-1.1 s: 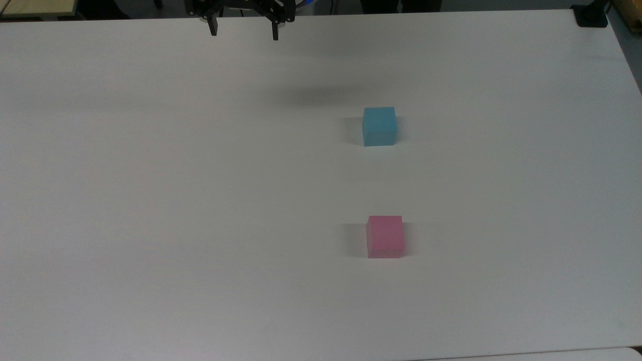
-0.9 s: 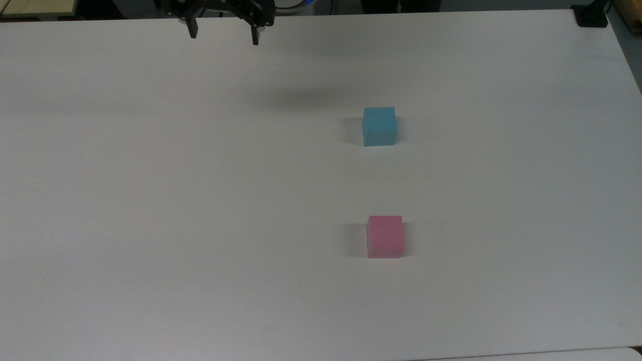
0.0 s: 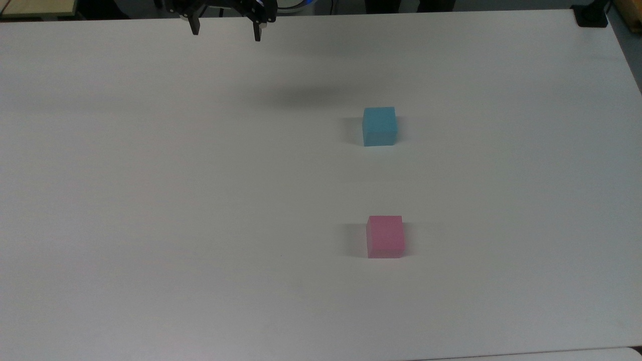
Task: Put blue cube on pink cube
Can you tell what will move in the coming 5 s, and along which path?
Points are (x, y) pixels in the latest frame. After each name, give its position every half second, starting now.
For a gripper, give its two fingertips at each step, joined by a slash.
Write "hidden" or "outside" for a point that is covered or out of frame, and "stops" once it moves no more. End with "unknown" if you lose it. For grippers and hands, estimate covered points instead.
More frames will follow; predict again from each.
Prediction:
gripper: (198, 30)/(256, 36) (198, 30)/(256, 36) (200, 34)/(258, 39) (203, 54)/(262, 59) (206, 57)/(263, 62) (294, 67)/(348, 61) (378, 92)/(424, 81) (367, 106)/(409, 96) (362, 110)/(402, 100) (363, 122)/(401, 113) (369, 123)/(395, 116)

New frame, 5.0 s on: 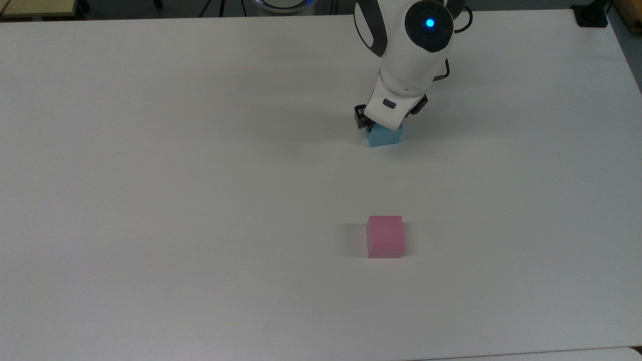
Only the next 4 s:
blue cube: (384, 126) (387, 99) (390, 88) (387, 140) (384, 185) (385, 215) (386, 224) stops
gripper: (369, 123)/(395, 116) (371, 102)/(399, 96) (373, 83)/(404, 77) (371, 130)/(406, 124) (361, 194)/(397, 191) (366, 207)/(404, 205) (371, 211)/(414, 208) (365, 163)/(420, 160) (297, 97)/(351, 102)

